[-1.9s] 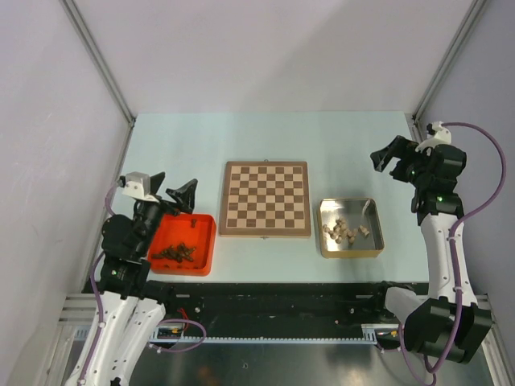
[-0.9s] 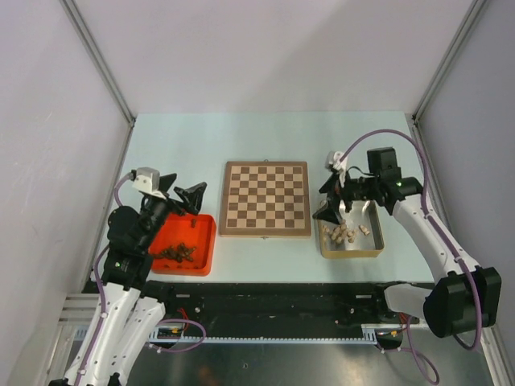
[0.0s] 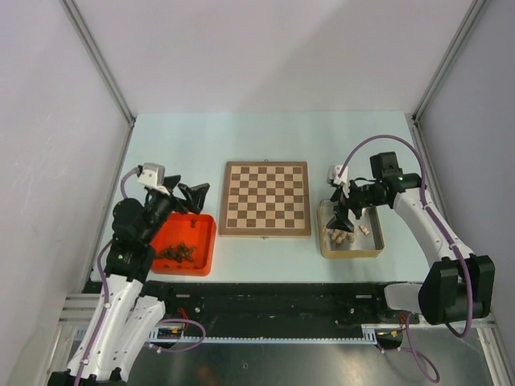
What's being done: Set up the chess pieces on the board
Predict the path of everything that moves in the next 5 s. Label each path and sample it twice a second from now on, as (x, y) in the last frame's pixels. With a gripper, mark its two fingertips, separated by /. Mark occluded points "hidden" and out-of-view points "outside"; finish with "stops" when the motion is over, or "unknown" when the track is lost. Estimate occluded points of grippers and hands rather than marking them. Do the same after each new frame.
light wooden chess piece: hidden hidden (344, 226) (344, 226) (344, 226) (344, 226) (341, 219) hidden (268, 220) stops
robot's right gripper: (327, 225)/(331, 201) (336, 222)/(343, 198) (344, 221)/(348, 212) (340, 224)/(345, 216) (341, 226)/(345, 219) (342, 226)/(344, 224) (346, 212)/(348, 209) (286, 220)/(286, 217) (267, 217)/(267, 215) stops

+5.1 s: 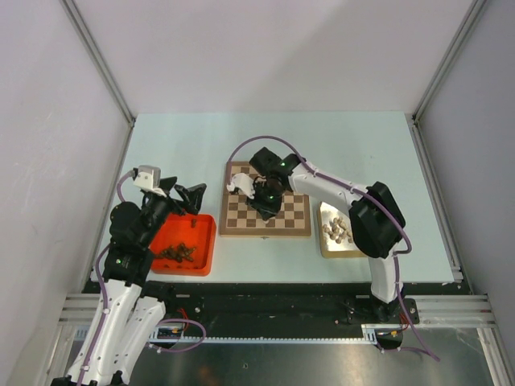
robot's left gripper: (177, 177)/(204, 183) (177, 177)/(204, 183) (177, 177)/(204, 183) (177, 177)/(204, 183) (177, 177)/(204, 183) (180, 178)/(206, 184) (193, 178)/(216, 184) (225, 193)/(243, 203) (251, 205)/(269, 218) (257, 207)/(275, 221) (256, 206)/(275, 220)
robot's right gripper: (265, 219)/(265, 216) (260, 220)/(261, 217) (260, 221)/(260, 219) (258, 223)/(260, 217) (259, 210)/(266, 191) (290, 195)/(300, 177) (339, 185)/(352, 173) (349, 199)/(367, 186) (348, 210)/(364, 197) (338, 222)/(348, 211) (342, 228)/(347, 222)

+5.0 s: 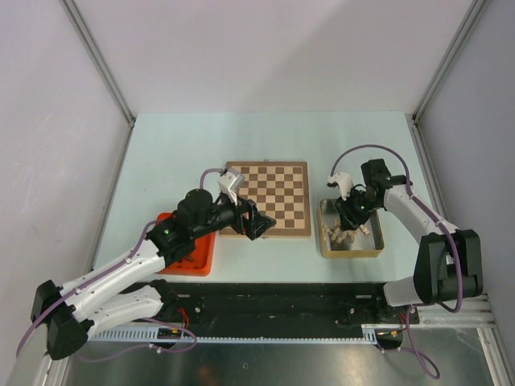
light wooden chess piece: (343, 234) (343, 234) (343, 234) hidden hidden hidden hidden (305, 204) hidden (292, 205) (288, 208)
robot's left gripper: (256, 206)/(275, 220) (256, 207)/(275, 221) (255, 208)/(274, 221) (252, 208)/(271, 222) (249, 206)/(268, 221) (243, 206)/(263, 221) (239, 208)/(260, 222) (236, 209)/(258, 223) (233, 208)/(255, 222) (231, 208)/(253, 221) (229, 208)/(252, 220)
robot's right gripper: (342, 228)/(347, 223) (342, 232)/(345, 228) (342, 233)/(344, 232) (349, 228)/(350, 227) (354, 217)/(355, 215) (339, 208)/(340, 206) (319, 206)/(320, 204) (303, 201)/(303, 199) (296, 200)/(296, 199) (293, 199)/(293, 198) (287, 204)/(288, 202)

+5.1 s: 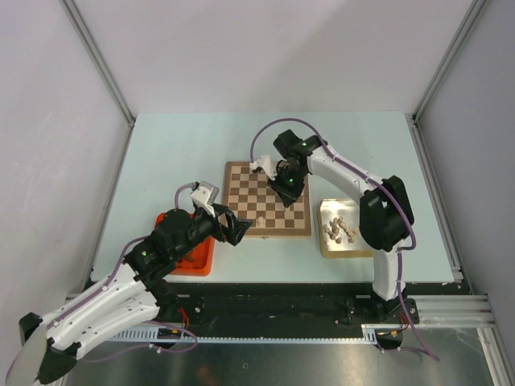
light wooden chess piece: (287, 208) hidden hidden hidden hidden (280, 221) (280, 221) (280, 221) (280, 221) hidden (280, 221)
robot's left gripper: (229, 207)/(251, 220) (228, 207)/(251, 220) (228, 208)/(250, 220) (227, 208)/(250, 220) (228, 208)/(250, 220) (228, 208)/(250, 220) (228, 208)/(250, 220) (228, 208)/(251, 221) (231, 207)/(253, 219) (259, 201)/(280, 213) (314, 202)/(334, 215)
robot's right gripper: (286, 205)/(287, 204) (283, 210)/(284, 208) (281, 216)/(282, 215) (282, 216)/(283, 215) (280, 218)/(281, 216) (278, 220)/(279, 218) (277, 222)/(281, 217) (275, 217)/(285, 203) (305, 193)/(317, 178) (346, 189)/(359, 182) (356, 184)/(372, 179)

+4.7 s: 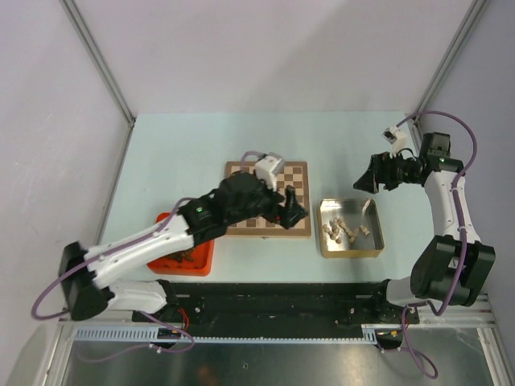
light wooden chess piece: (335, 226) (335, 226) (335, 226) (335, 226) (335, 226) (335, 226) (335, 226) (335, 226) (334, 220) (337, 214) (319, 214)
robot's left gripper: (285, 199)/(307, 212) (326, 205)/(343, 217) (334, 208)/(347, 216) (334, 207)/(345, 212) (334, 213)/(343, 218) (334, 216)/(341, 220) (336, 218)/(341, 221) (337, 220)/(339, 221) (340, 215)/(341, 216) (344, 209)/(346, 210) (324, 207)/(326, 208)

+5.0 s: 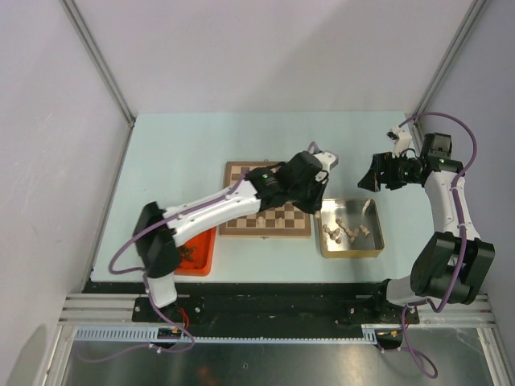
light wooden chess piece: (317, 214) hidden hidden hidden hidden hidden hidden hidden hidden hidden (250, 220)
robot's left gripper: (319, 206)/(321, 207) (246, 205)/(248, 206) (243, 203)/(245, 204) (249, 207)/(250, 207) (248, 212)/(250, 213) (250, 215)/(252, 215) (249, 215)/(252, 215) (248, 215)/(252, 216) (248, 215)/(252, 216) (245, 213)/(254, 214) (228, 196)/(253, 201)

